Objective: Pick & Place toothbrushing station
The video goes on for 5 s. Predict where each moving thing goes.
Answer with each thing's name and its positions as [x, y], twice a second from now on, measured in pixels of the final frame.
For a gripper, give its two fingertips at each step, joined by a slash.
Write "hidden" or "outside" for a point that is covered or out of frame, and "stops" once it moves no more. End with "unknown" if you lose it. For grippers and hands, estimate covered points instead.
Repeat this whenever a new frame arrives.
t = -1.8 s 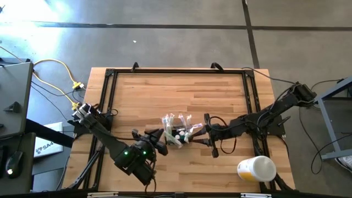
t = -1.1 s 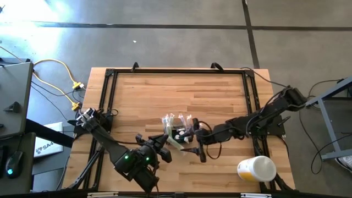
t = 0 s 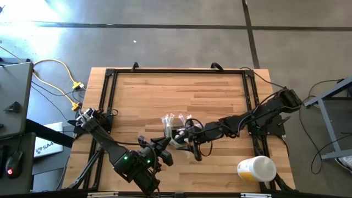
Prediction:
green toothbrush in clear wrapper: [177, 145] [178, 144] [179, 142] [181, 146] [181, 148] [181, 148] [181, 149] [181, 149] [177, 152] [162, 154] [155, 142]
robot's left gripper: [170, 137]/[170, 137] [171, 138]/[171, 138] [175, 141]/[170, 139] [168, 141]/[166, 148] [177, 144]/[178, 153] [181, 149]/[180, 158] [184, 150]/[184, 158] [183, 151]/[183, 157] [182, 156]/[182, 156] [166, 153]/[166, 153] [159, 135]/[159, 136]
robot's right gripper: [176, 149]/[175, 141] [176, 147]/[176, 146] [176, 146]/[176, 145] [178, 152]/[178, 151] [177, 151]/[177, 150] [178, 151]/[178, 150] [178, 151]/[178, 150] [178, 151]/[178, 150] [179, 152]/[178, 147] [186, 148]/[189, 135] [188, 145]/[192, 133]

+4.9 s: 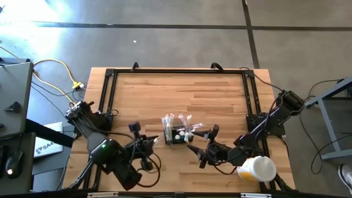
green toothbrush in clear wrapper: [154, 142] [160, 142] [166, 140] [167, 134] [169, 130] stops
robot's left gripper: [159, 135]/[159, 136] [165, 134]/[165, 134] [168, 137]/[168, 137] [168, 131]/[168, 131] [170, 130]/[170, 130] [170, 133]/[170, 133] [171, 134]/[171, 136] [170, 134]/[170, 140] [171, 132]/[171, 138] [162, 124]/[162, 125] [142, 105]/[142, 105]
robot's right gripper: [188, 145]/[192, 133] [188, 148]/[192, 135] [189, 149]/[193, 136] [189, 149]/[193, 136] [189, 149]/[193, 136] [189, 149]/[193, 136] [187, 145]/[192, 133] [187, 145]/[191, 133] [190, 138]/[195, 127] [201, 121]/[201, 121] [211, 116]/[211, 116]

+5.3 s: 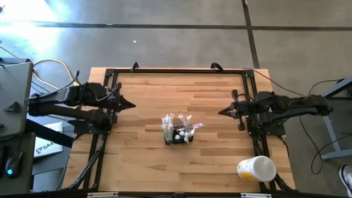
robot's left gripper: [137, 105]/[137, 105] [139, 114]/[139, 114] [139, 117]/[139, 117] stops
robot's right gripper: [217, 113]/[217, 113] [217, 115]/[217, 114] [217, 116]/[217, 116] [218, 111]/[218, 111] [217, 110]/[217, 110] [215, 114]/[215, 114] [215, 120]/[215, 120] [215, 120]/[215, 120] [216, 119]/[216, 119] [222, 114]/[222, 114] [223, 114]/[223, 114]

